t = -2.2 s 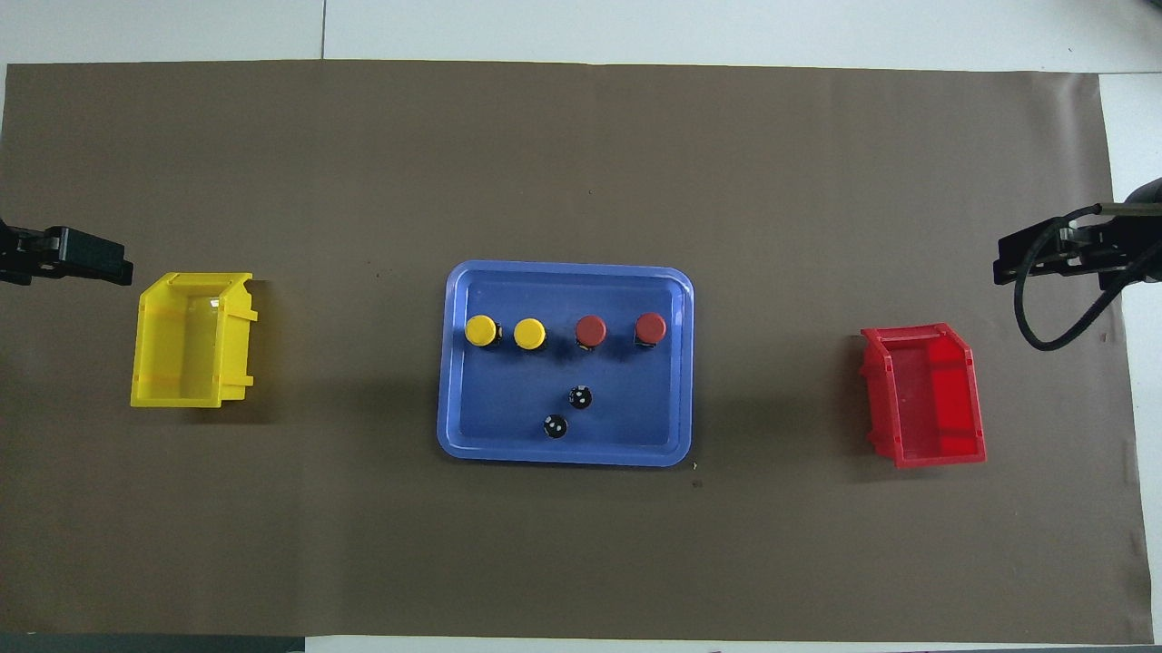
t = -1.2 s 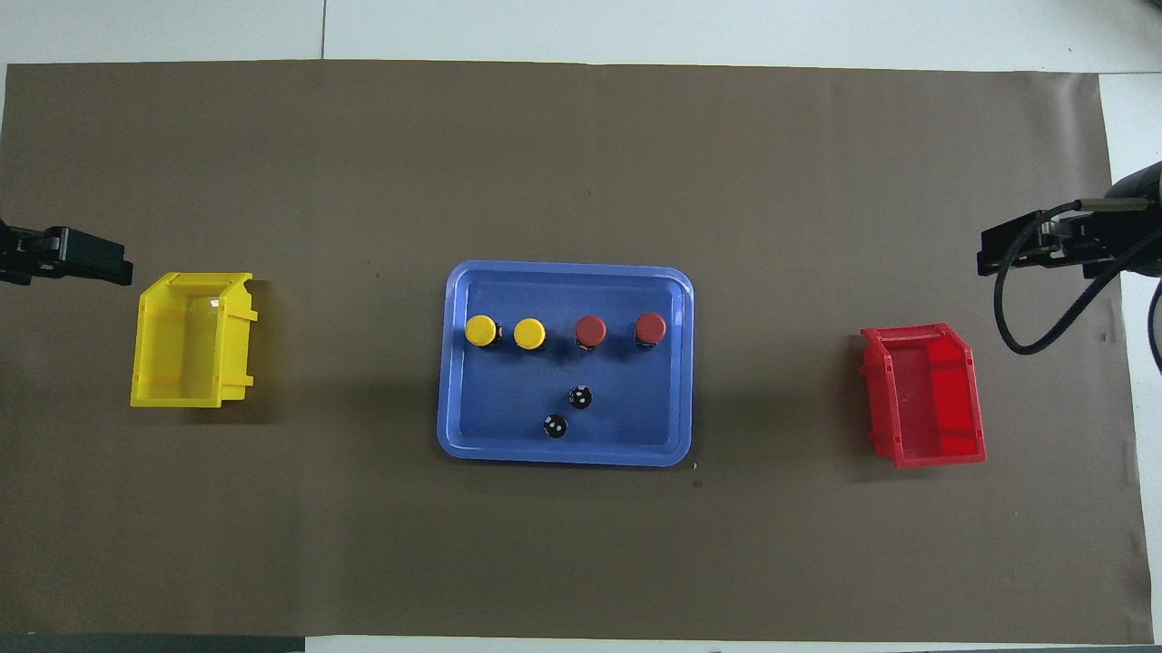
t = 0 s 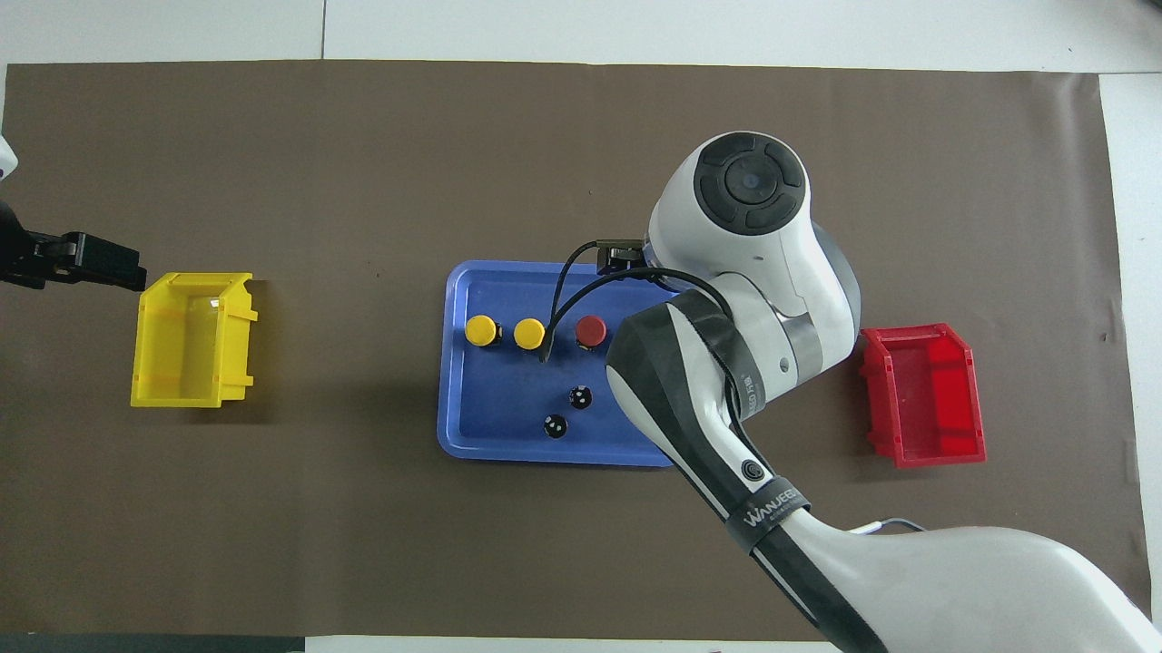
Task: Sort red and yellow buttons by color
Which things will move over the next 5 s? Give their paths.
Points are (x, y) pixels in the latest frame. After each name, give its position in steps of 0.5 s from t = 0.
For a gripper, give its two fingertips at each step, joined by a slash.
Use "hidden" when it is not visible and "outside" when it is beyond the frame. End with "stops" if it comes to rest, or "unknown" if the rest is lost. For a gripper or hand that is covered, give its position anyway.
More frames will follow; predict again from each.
red button: hidden hidden hidden hidden hidden (837, 333) (942, 392) (941, 412) (937, 420) stops
robot's left gripper: (134, 278)/(40, 277) (134, 278)/(40, 277) (134, 278)/(40, 277) (134, 279)/(40, 278) (140, 279)/(46, 277) (246, 271)/(154, 269) (477, 274)/(402, 282) (512, 299)/(454, 306) (507, 311)/(454, 318) (500, 326)/(454, 332) (492, 326)/(462, 330)
robot's right gripper: (698, 278)/(625, 273) (688, 312)/(631, 310) (676, 326)/(626, 325) (670, 329)/(633, 328) (672, 313)/(641, 312) (871, 315)/(835, 317) (970, 389)/(938, 395) (982, 408)/(952, 414) (963, 415)/(934, 421) (956, 420)/(927, 425) (966, 413)/(924, 422)

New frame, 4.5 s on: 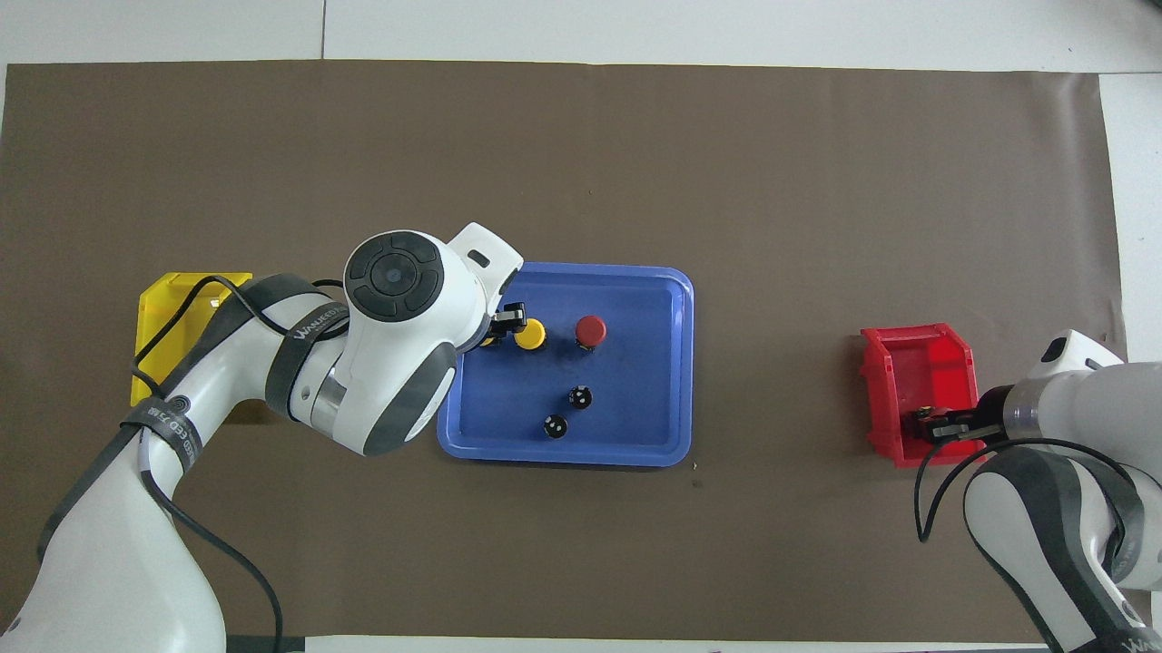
red button: (590, 332) (590, 332) (590, 332) (590, 332) (590, 332) (590, 332) hidden hidden hidden (842, 316) (898, 330)
yellow button: (483, 330) (483, 330) (402, 314) (170, 319) (167, 324) (182, 340) (187, 353) (186, 361) (185, 363) (185, 363) hidden
robot's left gripper: (500, 325)/(454, 332) (492, 326)/(462, 330) (404, 303)/(368, 310) (144, 306)/(106, 309) (164, 314)/(128, 317) (185, 334)/(153, 338) (197, 347)/(165, 350) (191, 360)/(159, 362) (192, 359)/(157, 362) (168, 340)/(115, 344) (316, 301)/(232, 303)
robot's right gripper: (956, 420)/(927, 426) (968, 411)/(925, 420) (1002, 357)/(949, 368) (820, 283)/(756, 285) (658, 270)/(602, 267) (615, 295)/(565, 294) (620, 318)/(572, 317) (613, 328)/(571, 329) (615, 318)/(586, 318) (809, 285)/(775, 286) (919, 319)/(887, 322)

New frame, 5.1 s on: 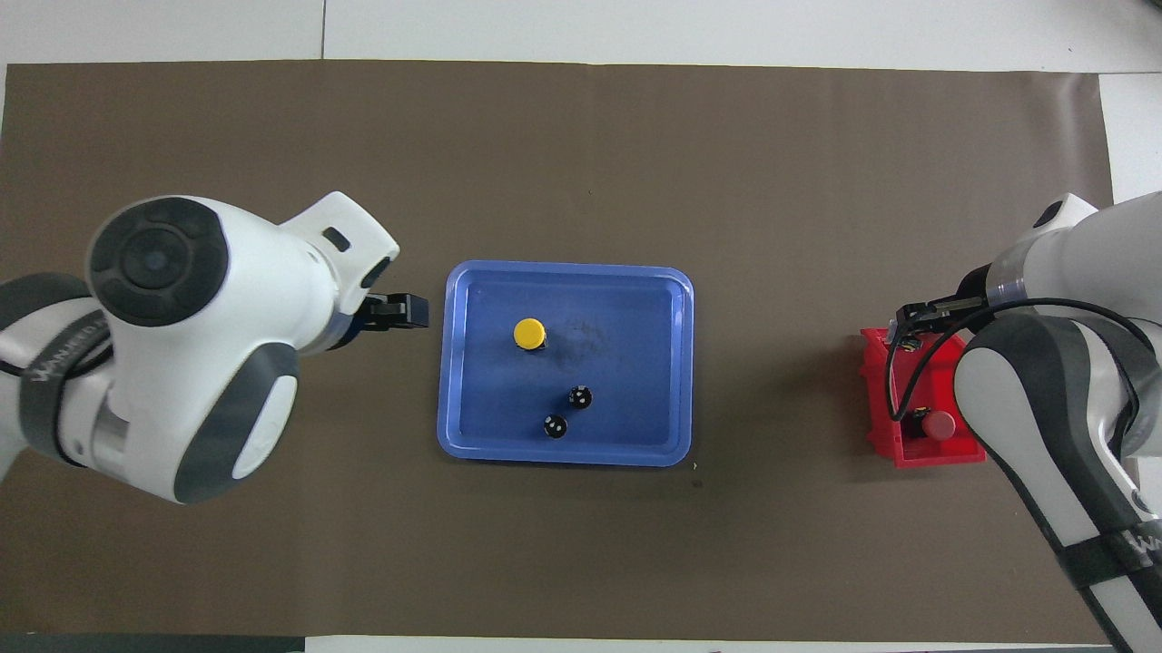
red button: (922, 336) (927, 354) (925, 365) (920, 374) stops
yellow button: (530, 334) hidden (530, 334) (529, 329) (410, 290) (221, 262) (166, 272) (182, 292) (188, 306) stops
robot's left gripper: (412, 316)/(331, 319) (560, 324)/(490, 327) (562, 319)/(501, 324) (544, 323)/(517, 327) (453, 274)/(421, 280) (185, 239)/(153, 242) (196, 265)/(168, 267) (182, 279)/(154, 281) (202, 299)/(175, 299) (209, 302)/(178, 303) (200, 292)/(154, 293)
robot's right gripper: (939, 323)/(907, 327) (957, 348)/(927, 352) (949, 360)/(920, 365) (939, 366)/(910, 371) (946, 369)/(901, 377) (978, 348)/(927, 358) (1103, 304)/(1010, 311) outside/(1068, 276) outside/(1062, 278) stops

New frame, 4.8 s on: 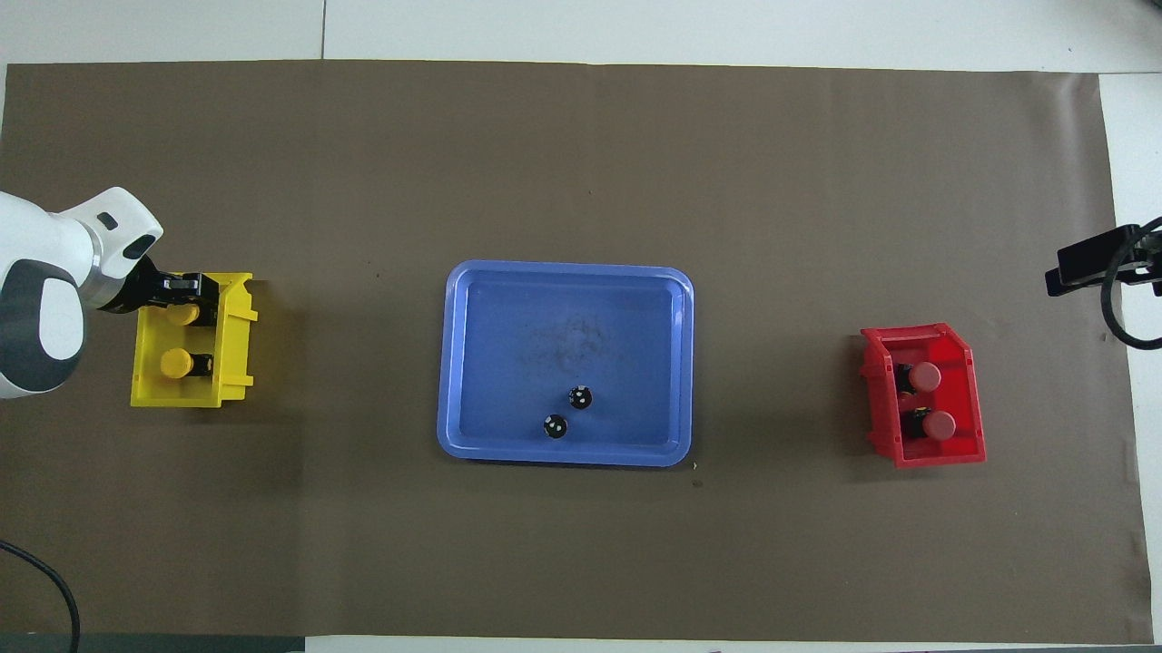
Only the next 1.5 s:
robot's left gripper: (213, 298)/(170, 299) (163, 275)/(90, 276) (77, 276)/outside (68, 272)/outside

